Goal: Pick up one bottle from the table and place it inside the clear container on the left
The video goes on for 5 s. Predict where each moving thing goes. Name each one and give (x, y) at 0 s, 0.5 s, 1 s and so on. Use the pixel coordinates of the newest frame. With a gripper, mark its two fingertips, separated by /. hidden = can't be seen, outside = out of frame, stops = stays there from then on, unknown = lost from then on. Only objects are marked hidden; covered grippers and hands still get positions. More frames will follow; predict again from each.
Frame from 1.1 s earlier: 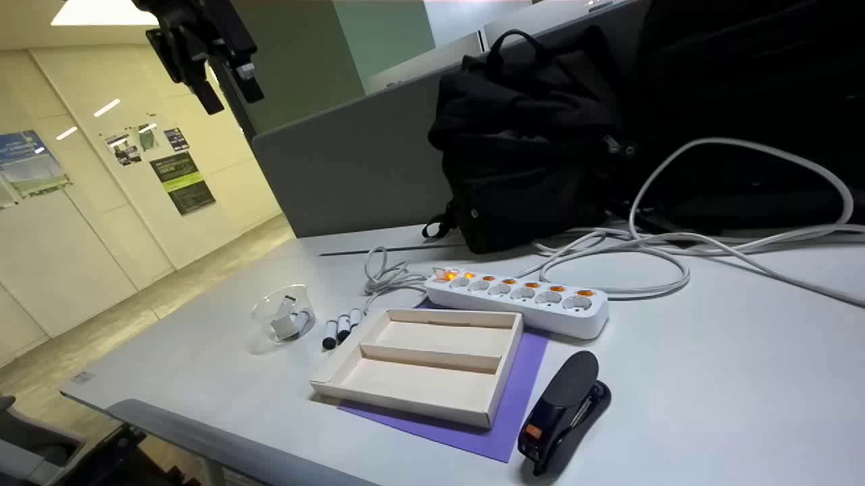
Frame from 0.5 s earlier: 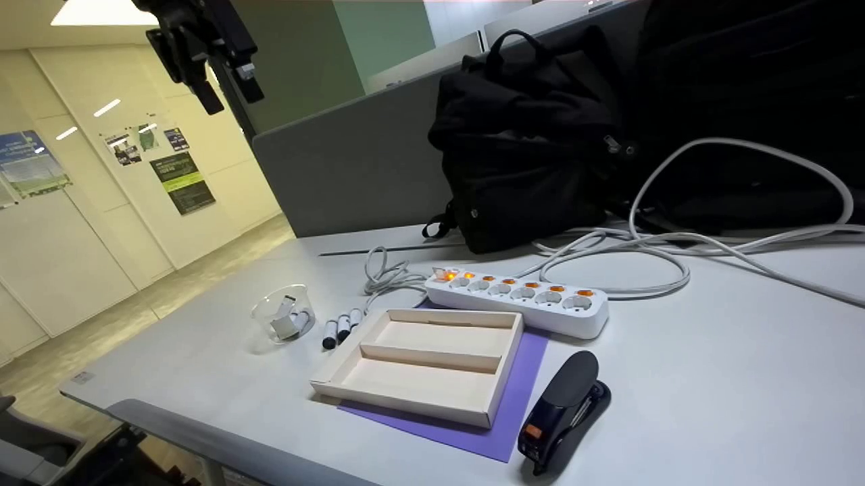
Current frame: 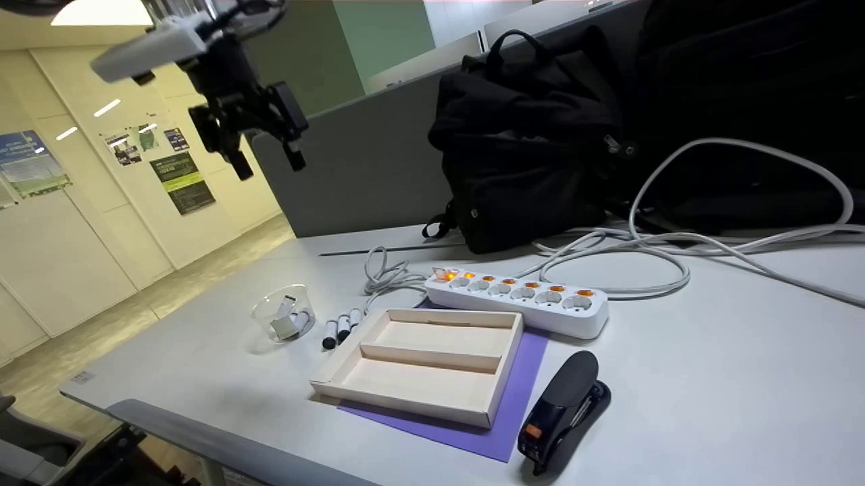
small white bottle with black cap: (330, 335) (330, 335) (330, 335) (330, 335) (330, 335) (329, 335) (327, 335) (320, 334) (304, 300) (279, 276) (281, 297)
gripper: (300, 169)/(251, 178) (333, 274)/(284, 282) (333, 288)/(285, 296) (338, 292)/(291, 306) (335, 314)/(288, 329) (334, 330)/(288, 344) (337, 339)/(301, 350) (331, 338)/(317, 342) (319, 308)/(305, 311) (285, 274)/(270, 276) (288, 289)/(273, 291)

